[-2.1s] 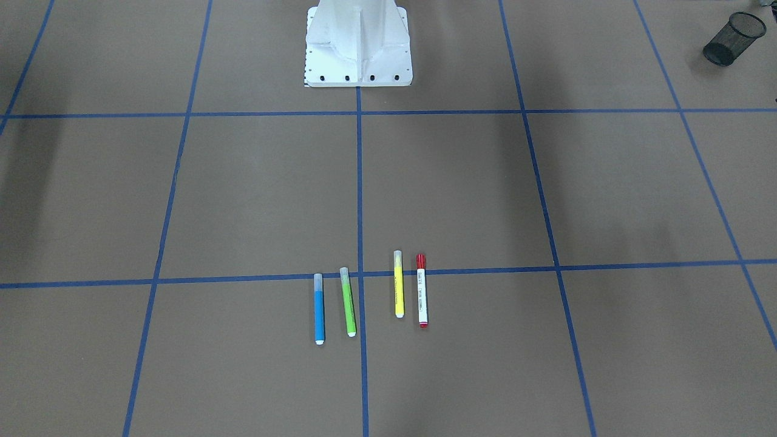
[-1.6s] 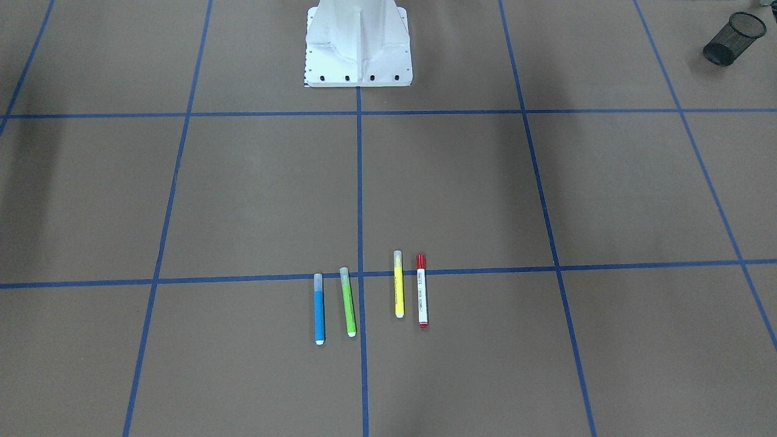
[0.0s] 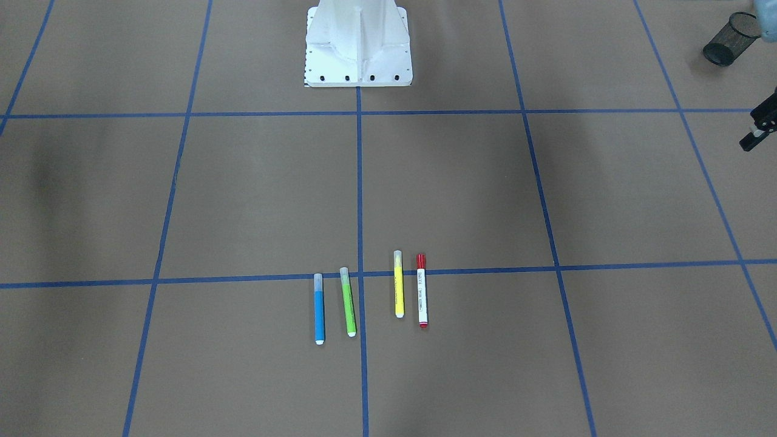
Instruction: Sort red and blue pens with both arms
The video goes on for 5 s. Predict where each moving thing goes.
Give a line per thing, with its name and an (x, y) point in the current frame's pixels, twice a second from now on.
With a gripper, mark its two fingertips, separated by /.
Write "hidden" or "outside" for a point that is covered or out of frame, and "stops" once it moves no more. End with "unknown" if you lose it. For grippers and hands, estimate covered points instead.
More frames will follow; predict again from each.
robot's left gripper: outside/(748, 143) (723, 186)/(678, 175) (634, 206)/(589, 202) (547, 229)/(502, 231) (486, 238)/(442, 244) (455, 250)/(416, 255) (443, 259)/(420, 258) (442, 255)/(421, 254) (442, 257)/(423, 256) (439, 260)/(420, 259) (436, 262)/(417, 261)
robot's right gripper: outside (1, 216)/outside (87, 224)/(28, 237) (144, 225)/(89, 233) (186, 223)/(133, 228) (197, 224)/(145, 228) stops

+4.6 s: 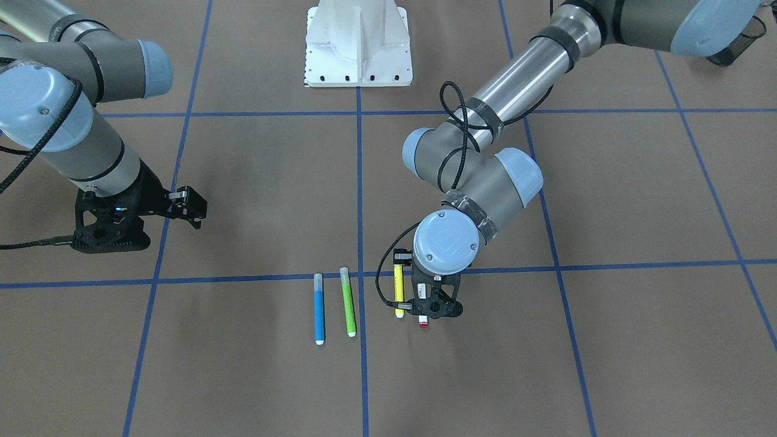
red and white marker: (421, 290) (421, 290) (421, 290) (420, 290) (420, 290) (424, 287) (432, 279) (475, 244) (558, 176) (642, 108) (718, 48)
robot's left gripper: (439, 261)/(419, 260) (435, 262)/(416, 261) (428, 258)/(409, 257) (425, 256)/(412, 256) (425, 256)/(413, 256) (423, 256)/(414, 256) (422, 250)/(413, 250) (470, 219)/(461, 218) (565, 148)/(556, 146) (653, 77)/(643, 75) (744, 14)/(734, 12)

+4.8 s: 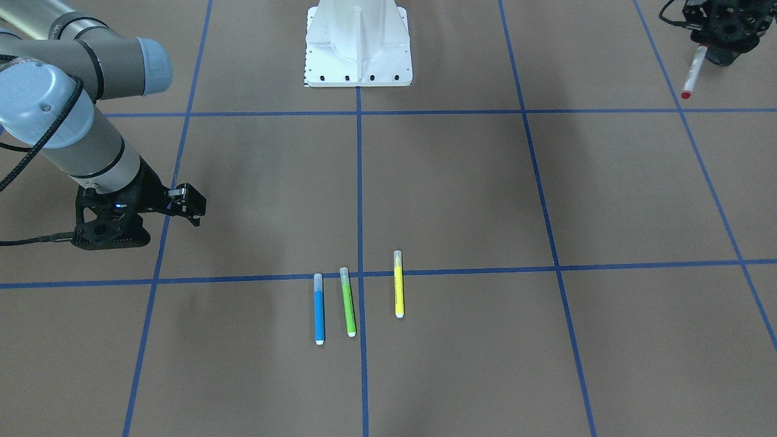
red and white marker: (698, 62) (760, 18) hidden hidden hidden (767, 0) (762, 1) (754, 2) (752, 3) (752, 3) (746, 20)
robot's left gripper: (713, 35)/(704, 32) outside outside outside outside outside outside outside outside outside outside
robot's right gripper: (197, 222)/(145, 226) (198, 222)/(146, 226) (201, 220)/(149, 224) (204, 217)/(153, 222) (207, 212)/(156, 217) (210, 207)/(159, 213) (214, 206)/(164, 214) stops

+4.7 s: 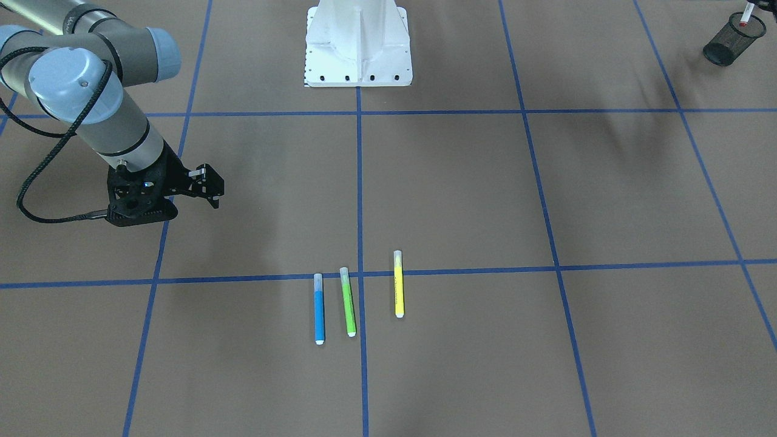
red and white marker: (752, 4) (743, 31) stops
robot's left gripper: outside outside outside outside outside outside/(758, 42) outside outside stops
robot's right gripper: (217, 206)/(168, 213) (216, 206)/(168, 213) (216, 205)/(168, 213) (217, 206)/(168, 213) (216, 209)/(166, 216) (220, 210)/(171, 217) (224, 210)/(175, 217) (244, 213)/(196, 218) (285, 248)/(238, 247) (326, 277)/(278, 270) (343, 291)/(300, 284)

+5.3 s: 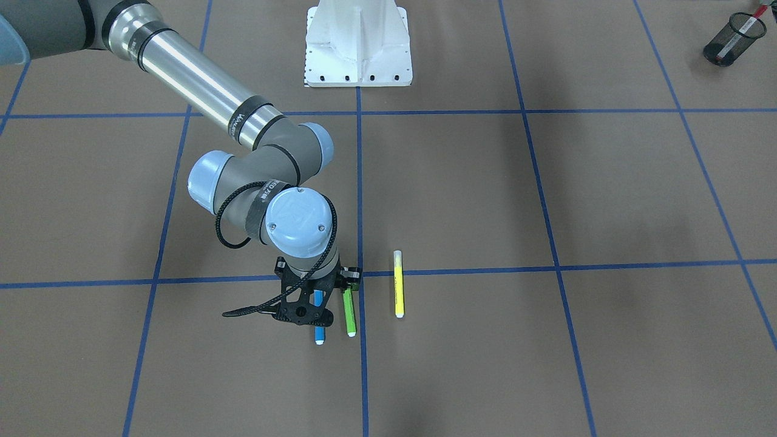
blue pen: (319, 308) (319, 308) (319, 308) (319, 308) (318, 308) (318, 308) (317, 307) (307, 302) (259, 278) (210, 255) (151, 210)
robot's right gripper: (344, 289)/(305, 284) (335, 286)/(307, 283) (329, 284)/(305, 281) (330, 281)/(307, 279) (328, 280)/(309, 278) (324, 280)/(309, 278) (323, 279)/(315, 278) (323, 269)/(315, 269) (279, 246)/(270, 247) (222, 224)/(212, 226) (158, 177)/(148, 179)

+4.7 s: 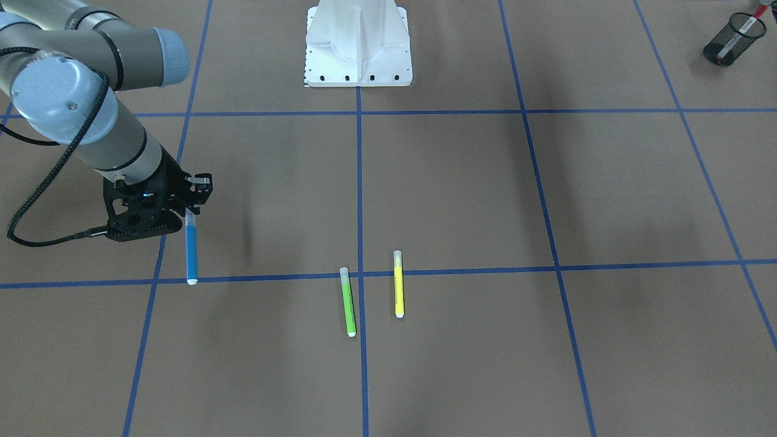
blue pen: (191, 245) (126, 187) (53, 128) hidden hidden hidden hidden hidden hidden hidden hidden
robot's right gripper: (198, 211)/(189, 213) (128, 155)/(118, 158) (47, 101)/(38, 104) outside outside outside outside outside outside outside outside

